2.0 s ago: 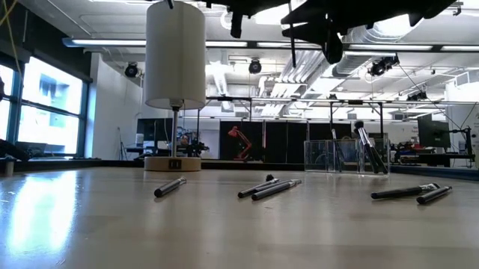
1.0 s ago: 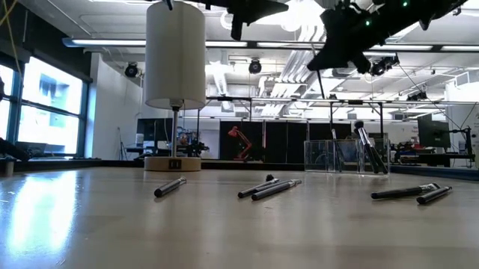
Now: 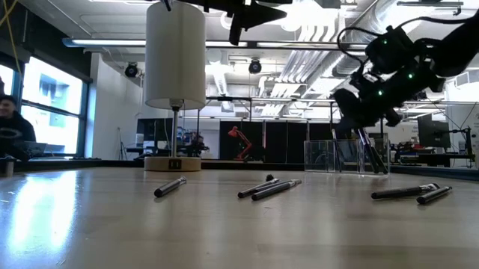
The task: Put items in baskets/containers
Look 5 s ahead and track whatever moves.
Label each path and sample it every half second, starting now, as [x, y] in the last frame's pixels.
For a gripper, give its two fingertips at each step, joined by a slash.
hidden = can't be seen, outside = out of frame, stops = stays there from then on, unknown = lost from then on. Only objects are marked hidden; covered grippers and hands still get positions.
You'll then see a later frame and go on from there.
thin black makeup brush: [341, 134] [341, 151] stops
black and silver makeup brush: [170, 187] [170, 187] [170, 187] [170, 187] [170, 187] [175, 184] [187, 177] [199, 171] [228, 134] [272, 41] hidden
robot's left gripper: [287, 14]/[292, 1] [284, 23]/[289, 10] [238, 56]/[248, 48] [197, 109]/[212, 106] [181, 147]/[198, 146] [183, 179]/[202, 176] [181, 188]/[200, 186] [184, 188]/[186, 187] [231, 125]/[231, 125] [276, 22]/[276, 22] outside
robot's right gripper: [337, 128]/[338, 128] [325, 111]/[332, 113] [325, 78]/[327, 83] [341, 89]/[340, 90] [345, 84]/[345, 84] [346, 83]/[346, 84] [347, 83]/[346, 84] [347, 83]/[346, 84] [345, 83]/[344, 85] [330, 36]/[326, 49] outside

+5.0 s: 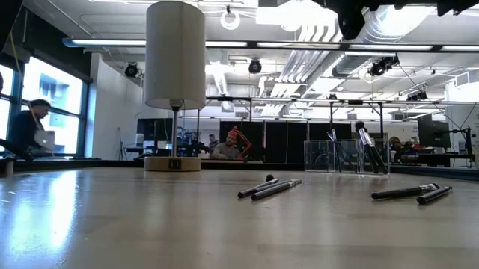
black and silver makeup brush: hidden [323, 7] [324, 29] [320, 66] [311, 117] [312, 140] [319, 159] [322, 163] [326, 164] stops
robot's left gripper: outside outside outside [268, 26]/[274, 16] [219, 47]/[222, 39] [208, 46]/[210, 38] [214, 37]/[216, 27] [242, 31]/[247, 19] [270, 93]/[283, 84] [279, 125]/[293, 117] [285, 127]/[299, 118]
robot's right gripper: outside outside [312, 29]/[312, 30] [311, 73]/[311, 74] [305, 115]/[306, 116] [307, 130]/[313, 131] [308, 88]/[314, 90] [318, 44]/[318, 48] [369, 90]/[368, 92] [413, 105]/[413, 105] [418, 100]/[418, 100]

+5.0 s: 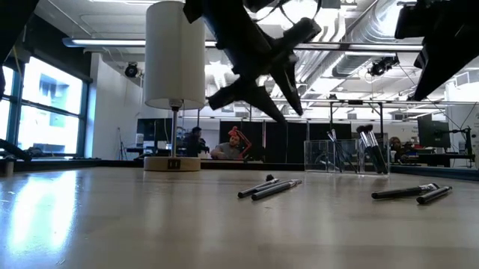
long black makeup brush: [258, 188] [250, 186] [243, 185] [249, 156] [264, 109] [310, 44] [330, 13] [332, 17] [338, 37] [347, 65] [363, 103]
robot's left gripper: [285, 127]/[299, 118] [264, 165]/[279, 159] [261, 191]/[275, 188] [270, 183]/[270, 183] [270, 103]/[270, 103] [329, 6]/[329, 6] outside outside outside outside [245, 16]/[248, 7]
robot's right gripper: [418, 100]/[418, 100] [416, 98]/[416, 98] [410, 95]/[410, 95] [406, 94]/[405, 94] [390, 90]/[392, 93] [350, 58]/[348, 72] outside/[334, 14] outside [323, 20]/[323, 22] [338, 64]/[338, 65] [355, 100]/[356, 101]

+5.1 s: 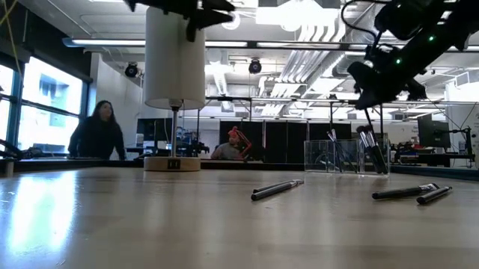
black and silver makeup brush: [326, 164] [326, 164] [326, 164] [326, 164] [326, 164] [326, 164] [326, 164] [327, 165] [334, 165] [335, 150] [332, 108]
long black makeup brush: [366, 111] [364, 136] [364, 143] stops
robot's left gripper: [233, 18]/[236, 9] [215, 21]/[216, 12] outside [231, 20]/[232, 9] [233, 67]/[238, 58] [224, 84]/[230, 77] [213, 96]/[219, 90] [211, 99]/[217, 93] [211, 99]/[217, 93] [213, 98]/[219, 92] [219, 91]/[225, 84]
robot's right gripper: [356, 108]/[357, 108] [355, 122]/[363, 124] [346, 101]/[355, 104] [326, 38]/[332, 41] [308, 53]/[315, 53] [321, 116]/[332, 116] [325, 152]/[338, 153] [330, 167]/[342, 167] [337, 174]/[341, 175] [333, 156]/[335, 156] [322, 94]/[323, 94]

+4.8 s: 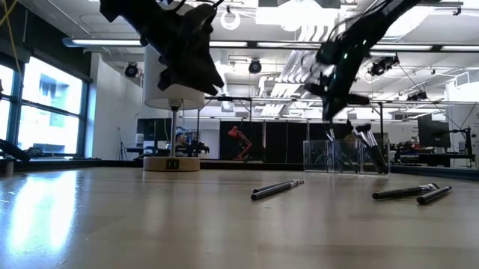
black and silver makeup brush: [332, 129] [332, 78] [340, 95] [342, 122] [342, 146] [342, 151] stops
robot's left gripper: [217, 93]/[224, 86] [220, 91]/[226, 83] [224, 84]/[230, 76] [224, 83]/[230, 75] [223, 84]/[229, 76] [235, 70]/[241, 60] [255, 42]/[263, 31] [275, 91]/[288, 83] [292, 158]/[307, 154] [292, 182]/[307, 180] [290, 186]/[304, 185]
robot's right gripper: [325, 121]/[326, 122] [325, 71]/[326, 72] [335, 87]/[336, 88] [334, 120]/[335, 120] [332, 120]/[336, 121] [316, 49]/[317, 50] [371, 88]/[371, 89] [440, 125]/[440, 125] [460, 120]/[460, 120] stops

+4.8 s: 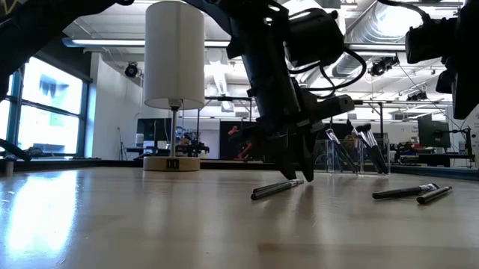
slim black makeup brush: [274, 186] [274, 186] [273, 186] [266, 173] [249, 119] [236, 62] [243, 9] [250, 8] [253, 20] [266, 46] [285, 77]
robot's left gripper: [291, 186]/[305, 185] [290, 184]/[304, 184] [292, 185]/[296, 185] [299, 180]/[299, 180] [291, 95]/[291, 95] [246, 36]/[246, 36] outside outside outside outside outside
robot's right gripper: [462, 117]/[462, 117] [462, 117]/[462, 117] [462, 117]/[462, 117] [450, 116]/[450, 117] [426, 112]/[426, 113] [354, 79]/[355, 81] outside/[269, 5] outside outside [254, 24]/[254, 25] [276, 61]/[276, 62]

